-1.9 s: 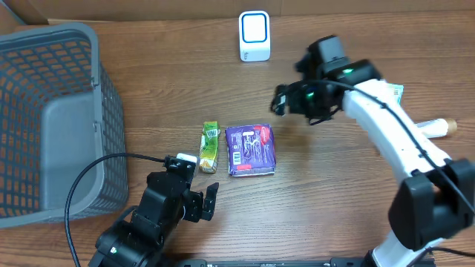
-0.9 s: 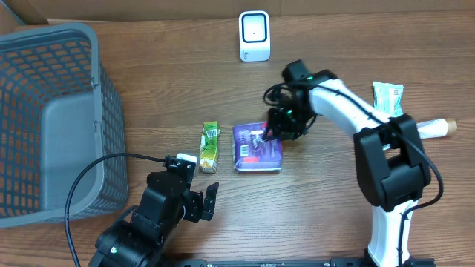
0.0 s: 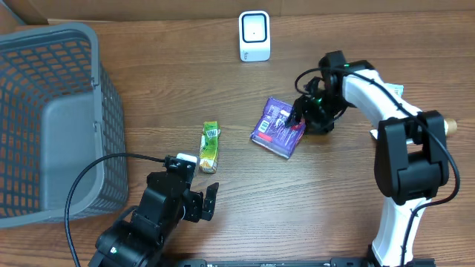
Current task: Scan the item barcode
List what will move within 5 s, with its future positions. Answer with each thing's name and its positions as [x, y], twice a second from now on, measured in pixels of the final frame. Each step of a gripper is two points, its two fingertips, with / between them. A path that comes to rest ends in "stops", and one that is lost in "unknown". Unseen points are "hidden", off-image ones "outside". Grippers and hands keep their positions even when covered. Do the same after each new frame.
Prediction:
purple Carefree pack: [278, 128] [278, 128] [278, 128] [277, 132] [270, 134] [281, 130] [298, 124] [312, 120] [311, 121] stops
robot's right gripper: [287, 126]/[303, 133] [288, 105]/[312, 99] [283, 125]/[304, 114] [283, 126]/[298, 119] [283, 127]/[286, 126] [303, 118]/[303, 118] [322, 102]/[323, 102] [308, 116]/[335, 126] [309, 114]/[334, 121] [318, 103]/[351, 105] [311, 114]/[339, 114]

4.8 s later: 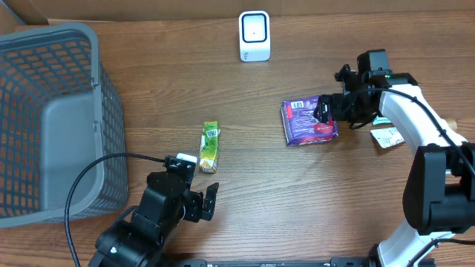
purple Carefree pack: [310, 121] [306, 122] [303, 123] [299, 127] [304, 99] [296, 79] [296, 47] [303, 12] hidden hidden [271, 0]
robot's right gripper: [315, 115]/[345, 115] [311, 115]/[337, 115] [307, 123]/[321, 125] [307, 127]/[309, 128] [315, 100]/[316, 100] [311, 83]/[312, 83] [315, 49]/[316, 48] [318, 7]/[319, 7] outside [279, 3]/[279, 2] outside

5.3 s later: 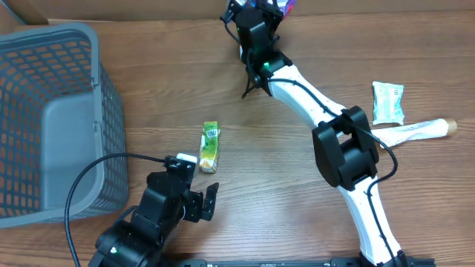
purple Carefree pack: [272, 0] [272, 3] [272, 7] [269, 12] [258, 24] [348, 38] [398, 73] [419, 97] hidden [426, 95] [426, 95]
robot's right gripper: [276, 3]/[276, 2] [282, 4]/[282, 4] [281, 9]/[281, 9] [271, 13]/[271, 12] [278, 16]/[279, 15] [368, 50]/[368, 50] [435, 90]/[436, 91] [424, 82]/[433, 104] [347, 60]/[373, 81] [243, 107]/[270, 117] [214, 133]/[238, 141]

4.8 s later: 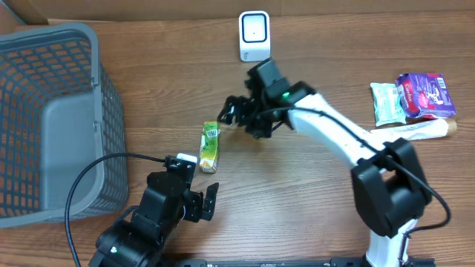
green and yellow pouch: [210, 147] [210, 147] [220, 147] [243, 142] [270, 133] stops
robot's right gripper: [218, 122]/[244, 131] [215, 141]/[231, 146] [220, 143]/[221, 143] [259, 135]/[259, 135] [261, 127]/[280, 118] [279, 117]/[300, 113] [259, 134]/[286, 122] [262, 139]/[286, 127] [264, 136]/[279, 129] [265, 140]/[285, 130] [272, 143]/[283, 137]

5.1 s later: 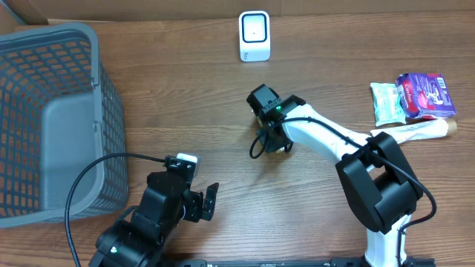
green and yellow pouch: [273, 131] [273, 130] [269, 132] [260, 138] [255, 140] [255, 141] [255, 142] [256, 141] [258, 135] [266, 112] [272, 90]
robot's right gripper: [275, 141]/[281, 139] [269, 140]/[286, 132] [269, 132]/[282, 129] [253, 144]/[265, 140] [255, 139]/[281, 129] [246, 155]/[270, 138] [252, 160]/[274, 143] [257, 155]/[272, 144] [263, 153]/[270, 147] [263, 132]/[270, 129] [273, 107]/[276, 105]

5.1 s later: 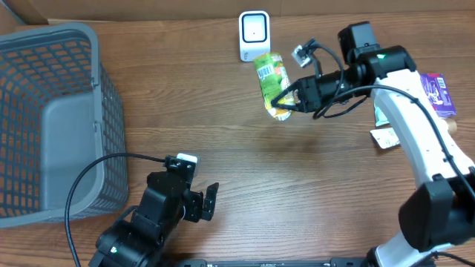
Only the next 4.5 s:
green and yellow pouch: [273, 86] [272, 62] [281, 41] [274, 30] [267, 19] [266, 17] [268, 23] [271, 27] [273, 25] [275, 23]
robot's right gripper: [273, 104]/[276, 103] [271, 83]/[271, 83] [275, 59]/[279, 59] [264, 32]/[272, 30] [272, 29]/[275, 24] [283, 26]/[285, 22] [277, 34]/[279, 30] [282, 33]/[284, 28] [283, 35]/[285, 30] [287, 33]/[289, 29]

